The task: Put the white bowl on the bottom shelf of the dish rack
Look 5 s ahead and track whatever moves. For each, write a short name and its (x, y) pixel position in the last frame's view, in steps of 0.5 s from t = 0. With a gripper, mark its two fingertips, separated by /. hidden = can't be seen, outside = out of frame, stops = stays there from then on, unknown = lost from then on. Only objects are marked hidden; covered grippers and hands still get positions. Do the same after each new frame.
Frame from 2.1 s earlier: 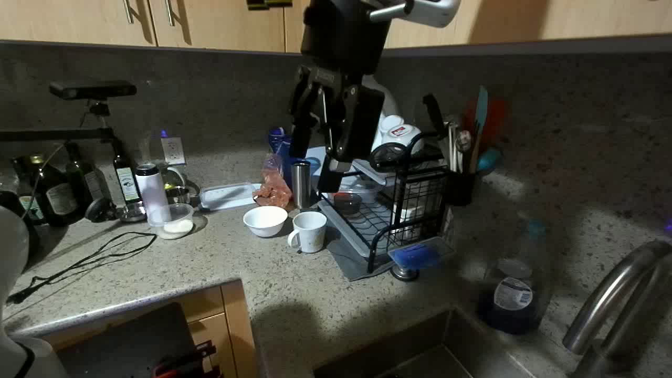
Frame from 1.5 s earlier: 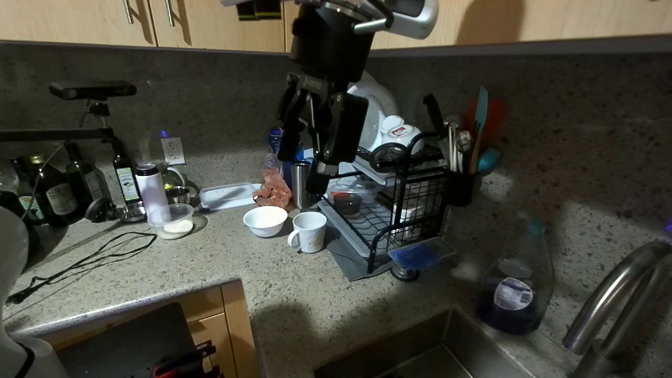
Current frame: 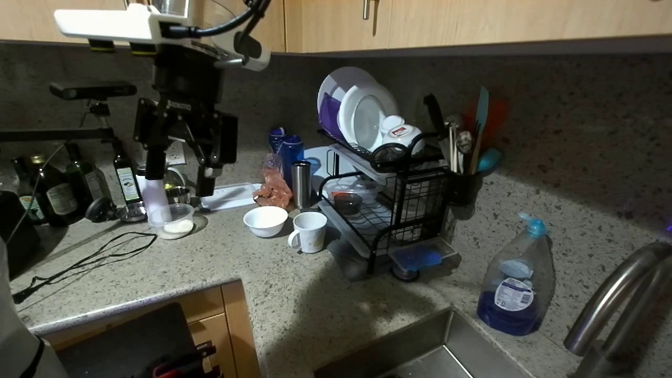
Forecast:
gripper: (207, 194)/(160, 179) (206, 194)/(158, 179) (180, 207)/(131, 191) (175, 207)/(131, 191) (180, 204)/(138, 194) (180, 204)/(138, 194) (172, 200)/(132, 186) (165, 193)/(127, 178) (159, 195)/(122, 181) (172, 193)/(137, 185) (196, 193)/(164, 188)

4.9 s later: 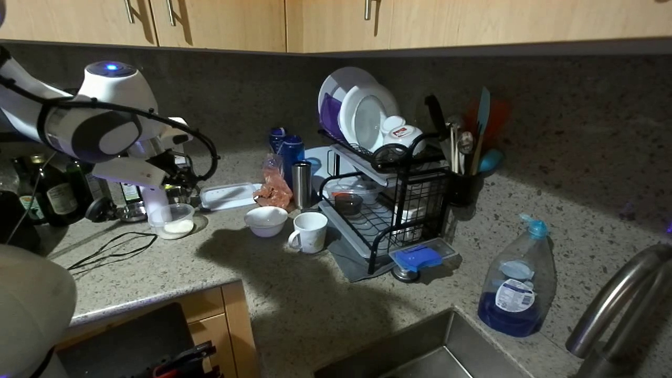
gripper: (189, 193)/(158, 187) (207, 187)/(177, 186) (207, 181)/(178, 184) (213, 183)/(184, 187) (215, 183)/(187, 187) (234, 184)/(209, 188) (237, 190)/(213, 194) (238, 190)/(214, 194) (252, 184)/(229, 189) (258, 195)/(232, 202) (262, 210)/(236, 216)

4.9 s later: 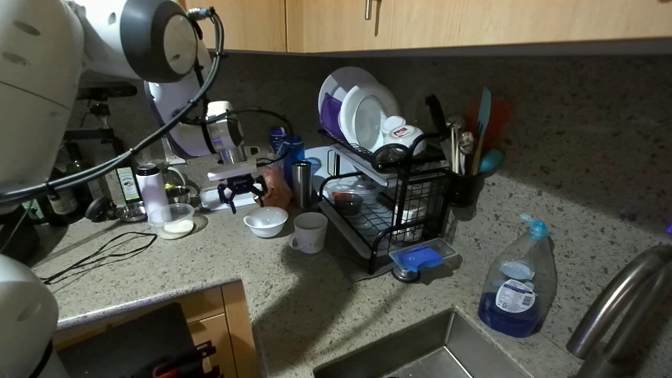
white bowl: (266, 220) (266, 220) (268, 220) (269, 217) (272, 205) (280, 195) (290, 193) (299, 193) (305, 193) (306, 192) (310, 191)
gripper: (262, 206)/(236, 212) (258, 219)/(235, 224) (255, 226)/(246, 228) (255, 222)/(253, 222) (257, 209)/(255, 210) (266, 199)/(264, 199) (278, 198)/(276, 198) (287, 197)/(285, 197) (295, 197)/(293, 198) stops

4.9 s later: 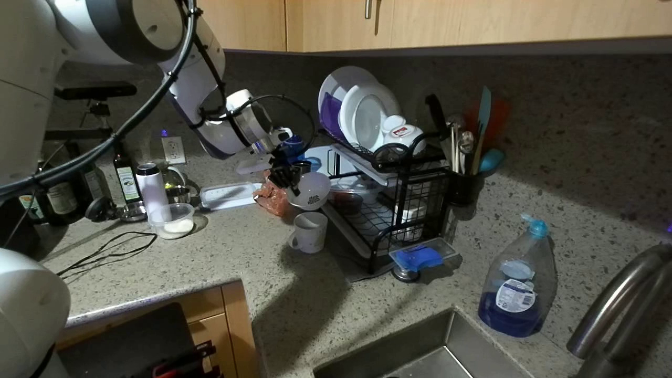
white bowl: (308, 191) (317, 190) (326, 188) (335, 188) (344, 192) (351, 194) (354, 195) stops
gripper: (298, 194)/(296, 195) (303, 196)/(301, 196) (315, 191)/(313, 191) (325, 189)/(323, 189) (334, 194)/(332, 194) (343, 196)/(341, 195) (347, 195)/(345, 195) stops

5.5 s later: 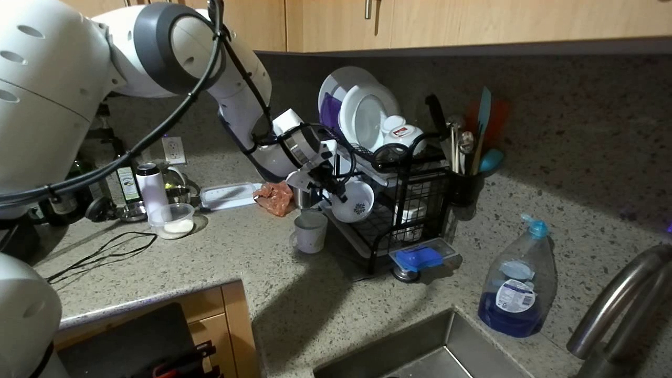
white bowl: (352, 202) (356, 203) (358, 201) (360, 201) (362, 202) (365, 206) (366, 208) (369, 208) stops
gripper: (344, 200)/(343, 200) (350, 202)/(348, 202) (351, 198)/(349, 197) (353, 197)/(351, 197) (355, 199)/(353, 198) (359, 203)/(357, 202) (361, 203)/(359, 203) (361, 204)/(356, 201) (359, 203)/(352, 199) (352, 193)/(339, 187) (339, 193)/(326, 187)

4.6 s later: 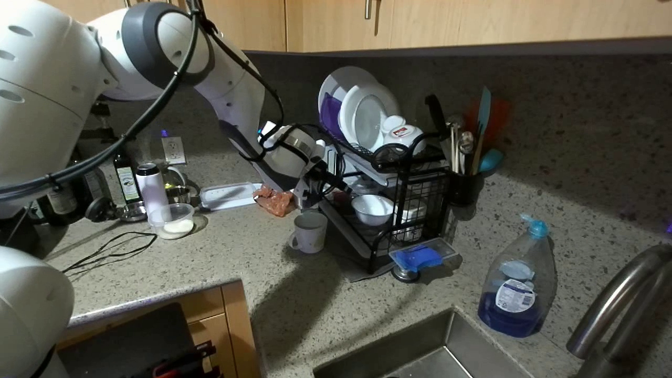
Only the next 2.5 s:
gripper: (350, 192)/(337, 185) (336, 194)/(323, 188) (315, 196)/(299, 189) (291, 199)/(272, 193) (269, 209)/(246, 204) (256, 212)/(232, 207)

